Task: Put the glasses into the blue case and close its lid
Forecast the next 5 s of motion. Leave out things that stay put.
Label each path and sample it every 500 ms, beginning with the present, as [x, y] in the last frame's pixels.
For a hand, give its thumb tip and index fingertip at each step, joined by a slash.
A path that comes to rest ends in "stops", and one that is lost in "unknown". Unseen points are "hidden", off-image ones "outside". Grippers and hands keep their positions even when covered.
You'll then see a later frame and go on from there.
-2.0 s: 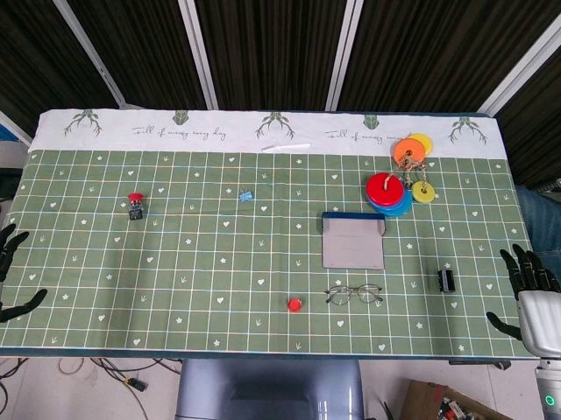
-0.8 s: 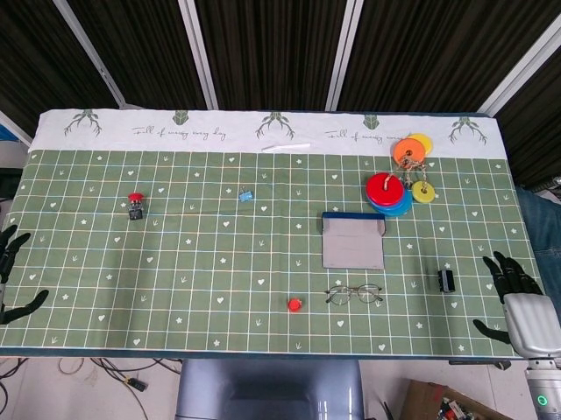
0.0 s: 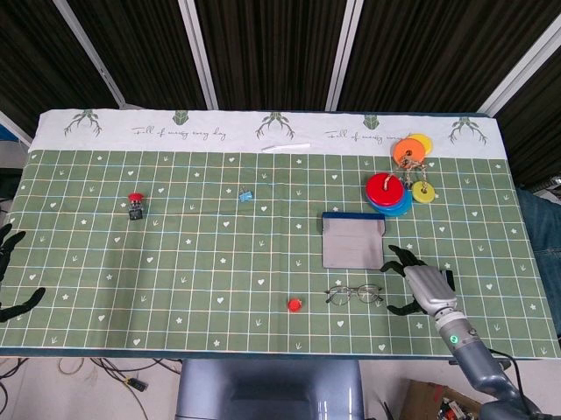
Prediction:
thin-framed glasses: [354, 294] [354, 294] [354, 294] [354, 294] [354, 294] [354, 292] [354, 291] [354, 289] [354, 283] [352, 272] [358, 246]
right robot hand: [388, 307]/[381, 270] [364, 300]/[362, 276] [352, 297]/[352, 282] [351, 293]/[353, 284] [352, 291]/[354, 284] [353, 289]/[355, 284] [354, 288]/[356, 283] [354, 288]/[356, 283] [354, 284]/[355, 279] [352, 274]/[353, 268] [358, 245]/[359, 240]

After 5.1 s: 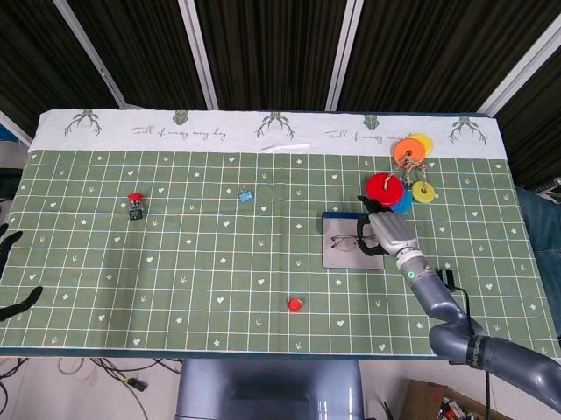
thin-framed glasses: [359, 242] [358, 235] [354, 232] stops
right robot hand: [359, 241]/[360, 236] [358, 234]/[359, 230] [353, 231]/[354, 226] [353, 228]/[354, 223] [354, 231]/[353, 222] [353, 232]/[347, 197] [363, 252]/[354, 215] [372, 268]/[356, 238] [368, 264]/[352, 234] [366, 260]/[352, 230] [365, 255]/[350, 225]

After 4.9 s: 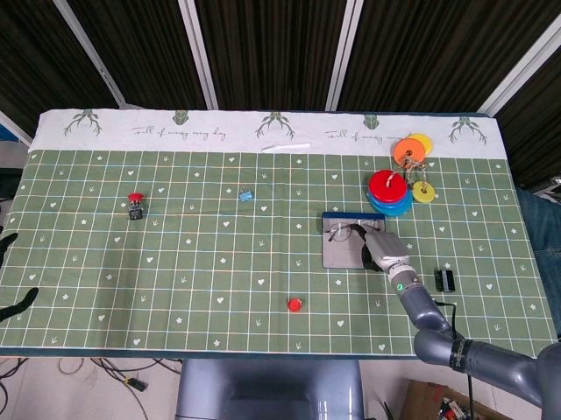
thin-framed glasses: [354, 229] [353, 224] [353, 224] [353, 224] [353, 224] [353, 224] [353, 224] [353, 224] [353, 222] [353, 219] [352, 215]
blue glasses case: [353, 240] [353, 240] [353, 240] [353, 240] [353, 240] [353, 240] [353, 240] [353, 240] [352, 236] [352, 230] [351, 221]
right robot hand: [365, 255]/[350, 226] [365, 249]/[352, 221] [360, 257]/[353, 220] [359, 275]/[349, 225] [355, 273]/[346, 227] [354, 271]/[346, 229] [354, 269]/[346, 231] [356, 268]/[347, 235] [356, 264]/[348, 239] [355, 257]/[347, 238] [352, 242]/[344, 224]

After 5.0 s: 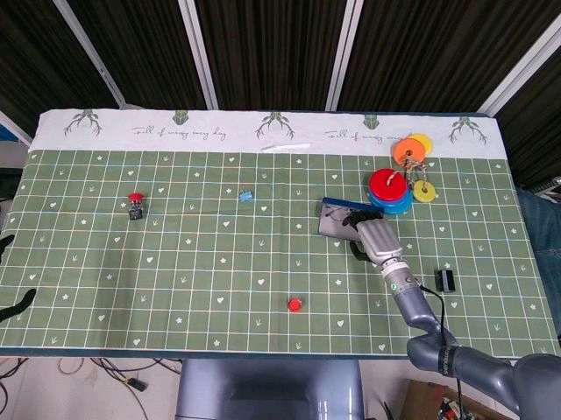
thin-framed glasses: [352, 215] [352, 215] [352, 215] [348, 219] [341, 232] [333, 245] hidden hidden hidden hidden hidden
blue glasses case: [351, 221] [351, 221] [351, 220] [348, 222] [342, 233] [333, 245] [332, 242] [337, 236] stops
right robot hand: [352, 242]/[344, 224] [349, 241]/[345, 228] [348, 239]/[346, 234] [345, 240]/[345, 236] [343, 247]/[341, 242] [336, 251]/[333, 243] [335, 240]/[332, 228] [338, 233]/[336, 221] [339, 232]/[336, 211] [348, 237]/[343, 187] [382, 258]/[384, 201]

